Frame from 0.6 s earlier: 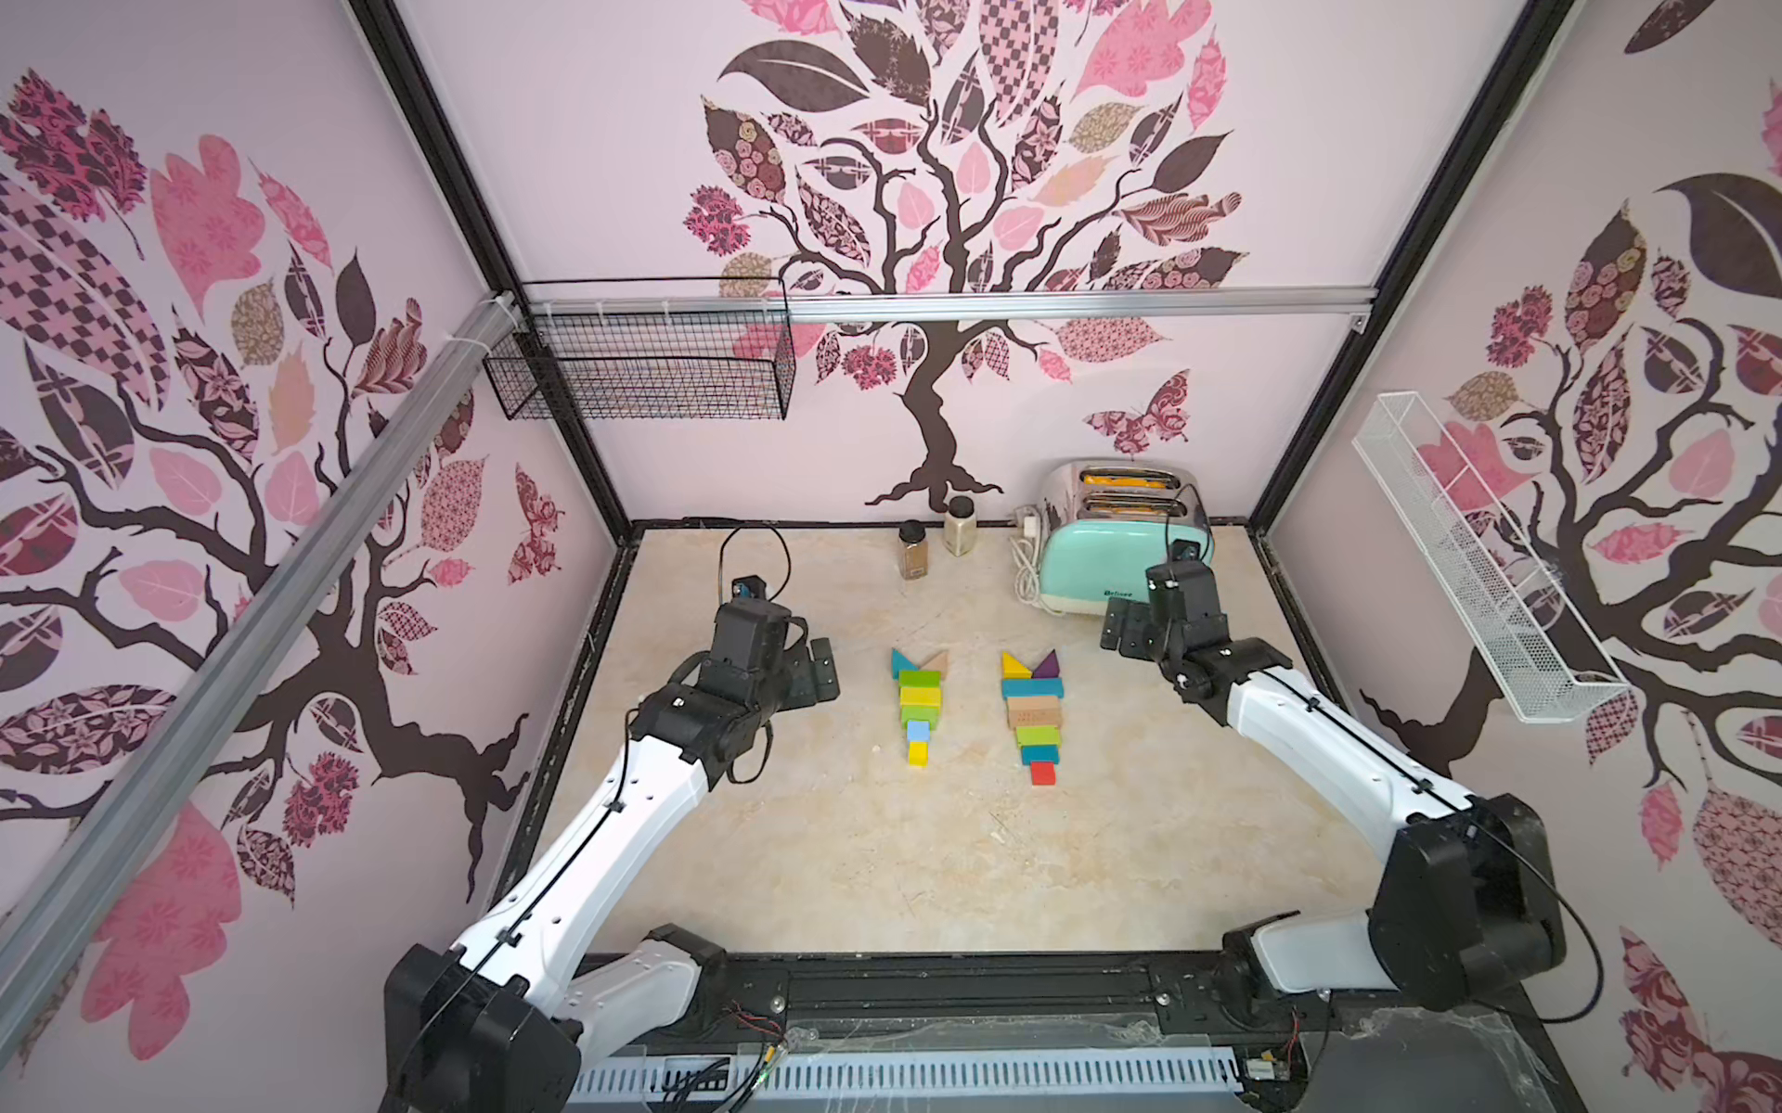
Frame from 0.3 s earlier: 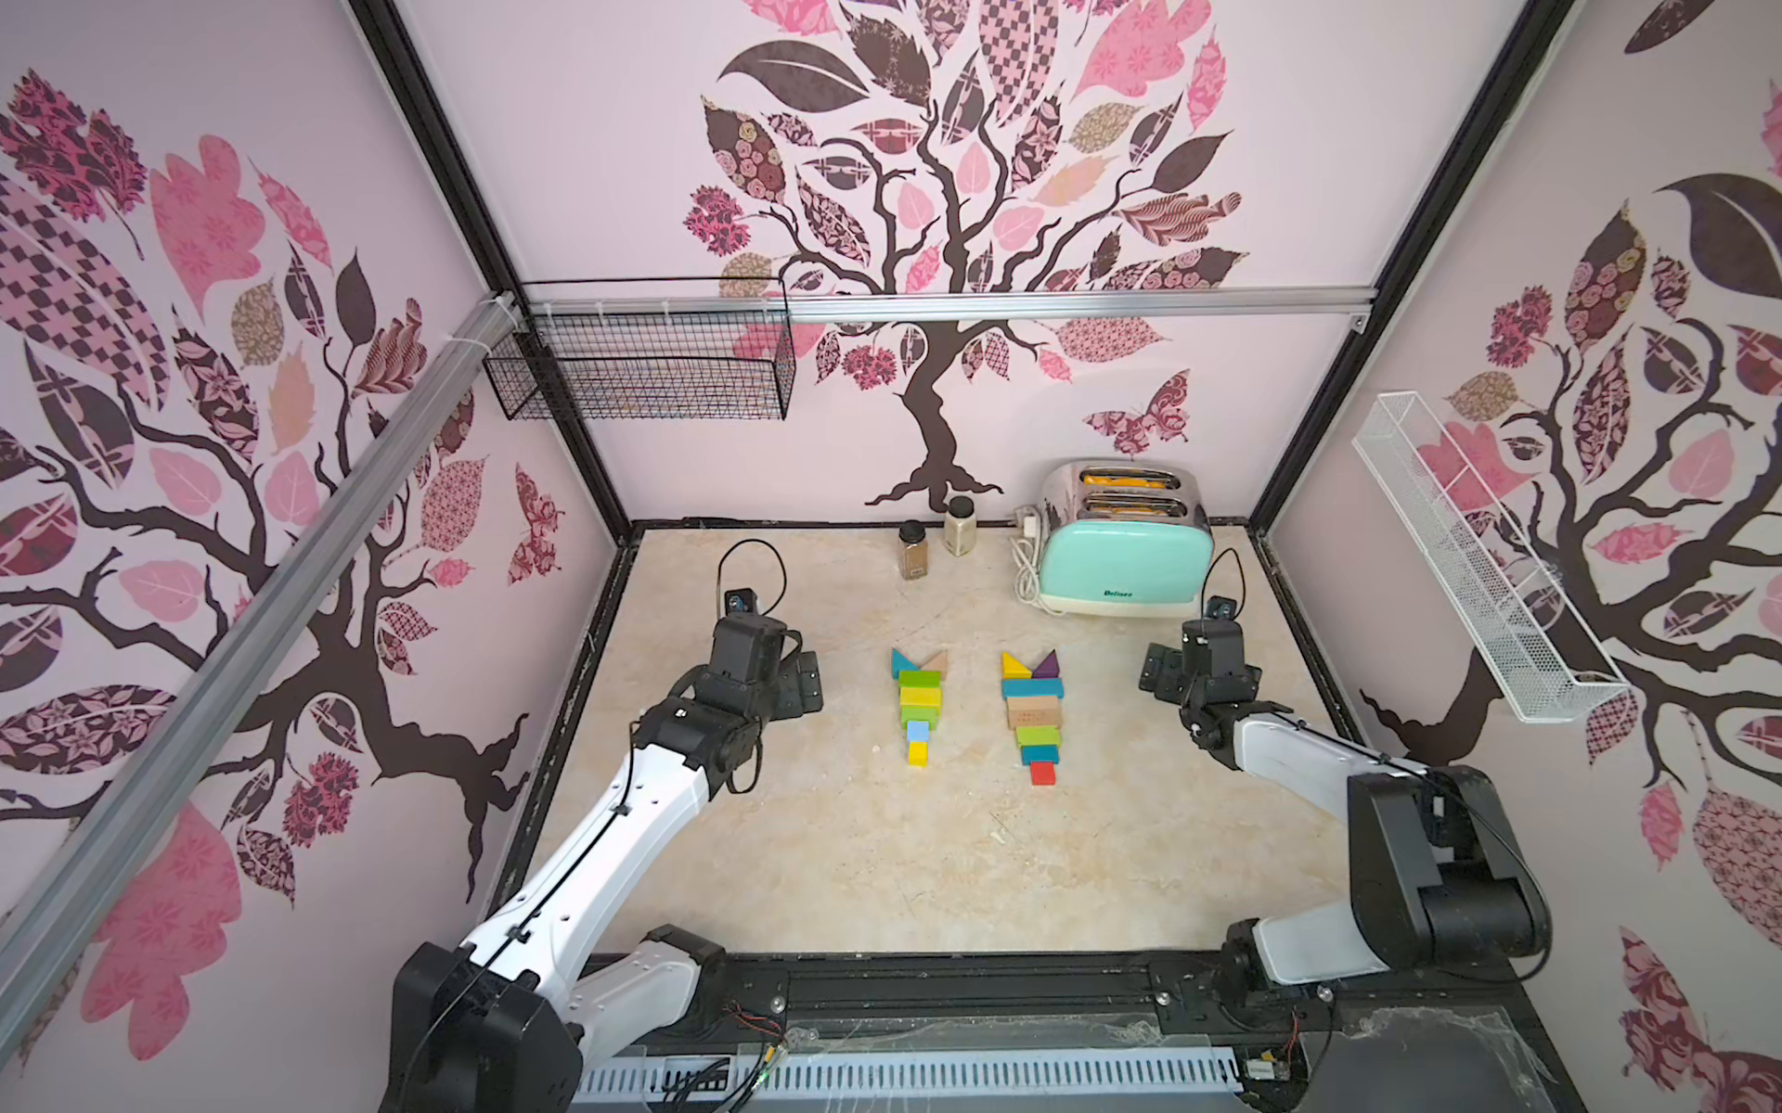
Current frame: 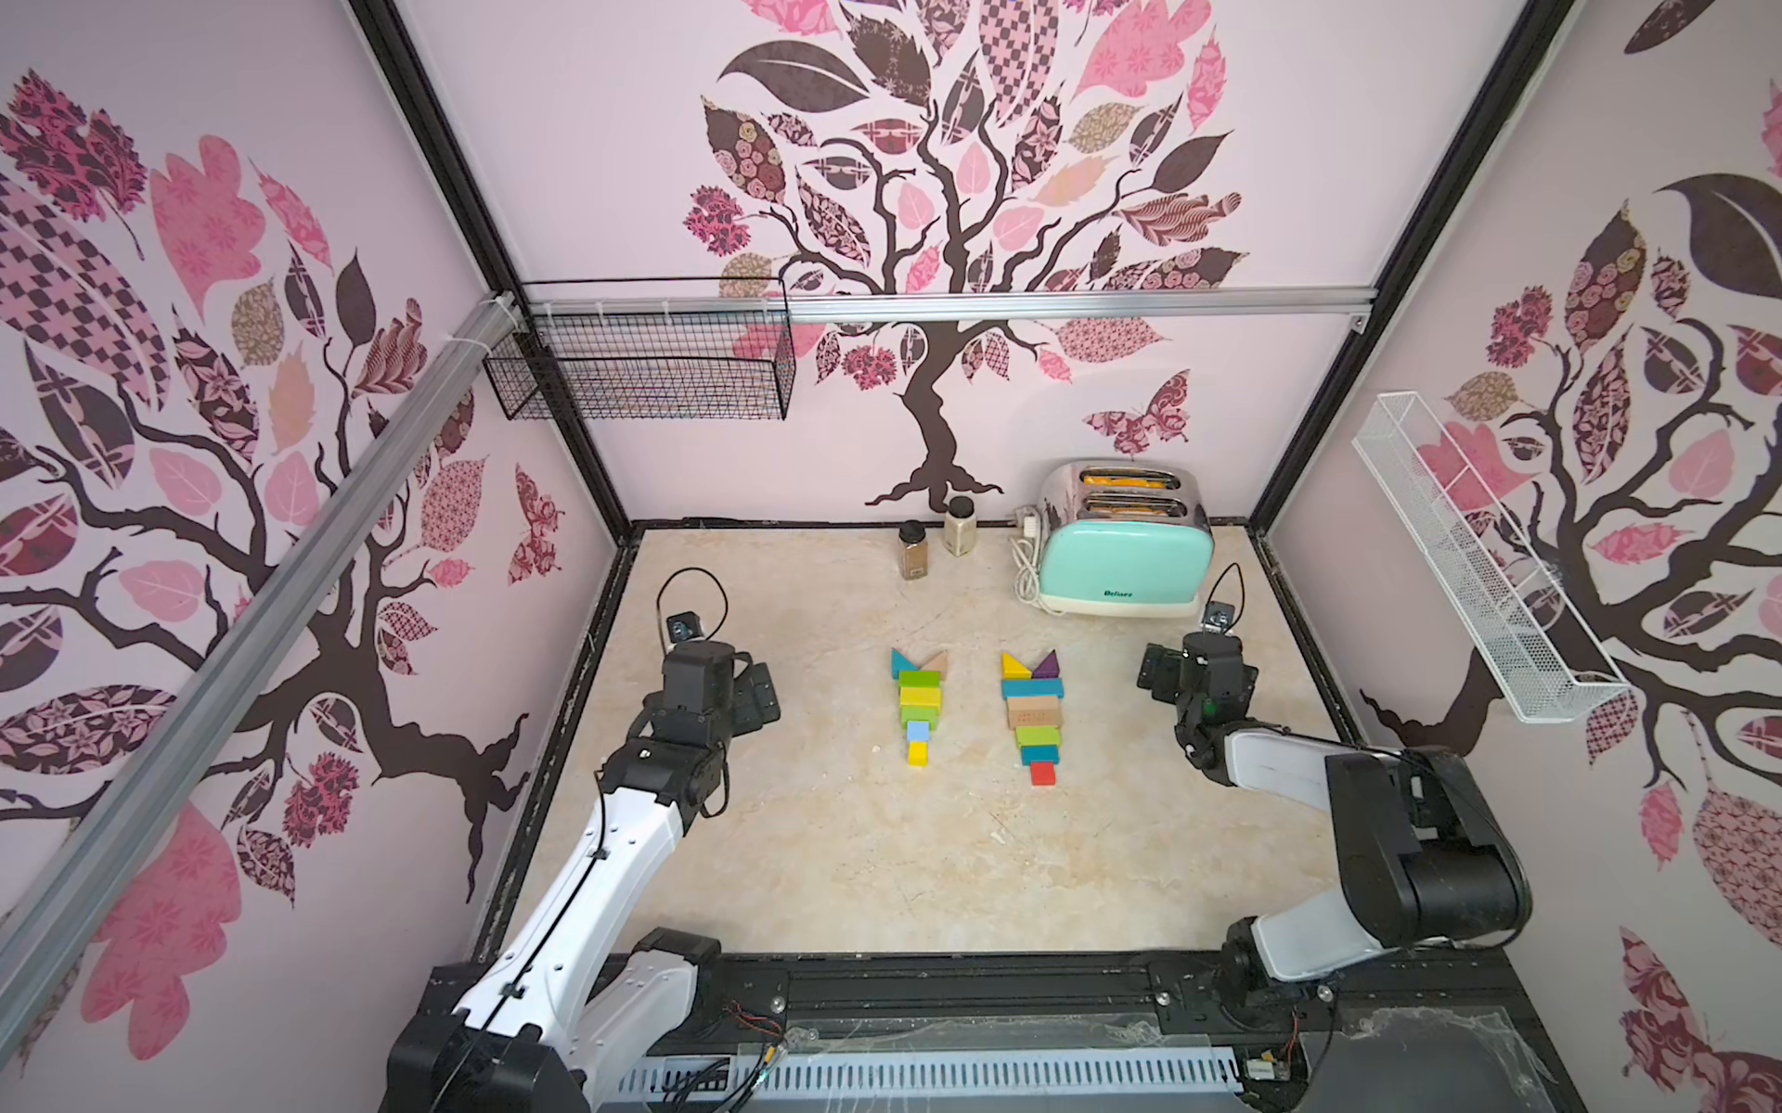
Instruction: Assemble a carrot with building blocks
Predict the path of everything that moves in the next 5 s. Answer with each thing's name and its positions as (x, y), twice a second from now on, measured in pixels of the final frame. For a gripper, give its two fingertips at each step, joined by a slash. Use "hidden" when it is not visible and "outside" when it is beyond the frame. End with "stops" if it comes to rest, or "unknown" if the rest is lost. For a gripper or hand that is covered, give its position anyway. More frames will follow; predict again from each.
robot's left gripper: (688, 695)/(761, 676) (639, 704)/(709, 677) (650, 692)/(717, 670) (654, 678)/(720, 657) (661, 675)/(727, 657) (671, 680)/(736, 665) stops

